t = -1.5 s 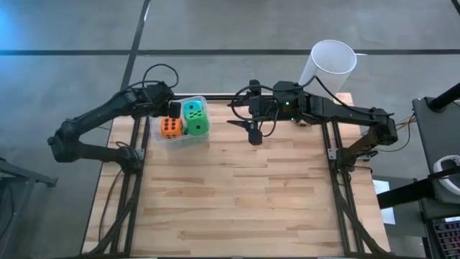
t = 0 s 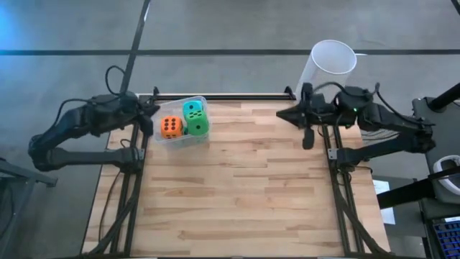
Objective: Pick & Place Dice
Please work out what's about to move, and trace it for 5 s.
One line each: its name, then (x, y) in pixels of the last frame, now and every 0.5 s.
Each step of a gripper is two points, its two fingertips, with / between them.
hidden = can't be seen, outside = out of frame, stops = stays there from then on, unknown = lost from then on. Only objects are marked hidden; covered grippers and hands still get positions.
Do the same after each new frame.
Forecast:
robot's left gripper: (160, 107)/(160, 107) (168, 116)/(168, 116) (144, 114)/(144, 114) (140, 116)/(140, 116) (140, 117)/(140, 117) (149, 121)/(149, 121) (170, 129)/(170, 129) (176, 134)/(176, 134) (181, 141)/(181, 141) (181, 147)/(181, 147) (182, 147)/(182, 148)
robot's right gripper: (276, 112)/(276, 112) (303, 119)/(303, 118) (325, 118)/(325, 118) (347, 117)/(347, 116) (345, 116)/(345, 116) (332, 120)/(332, 119) (308, 130)/(308, 130) (299, 136)/(299, 136) (292, 142)/(292, 142) stops

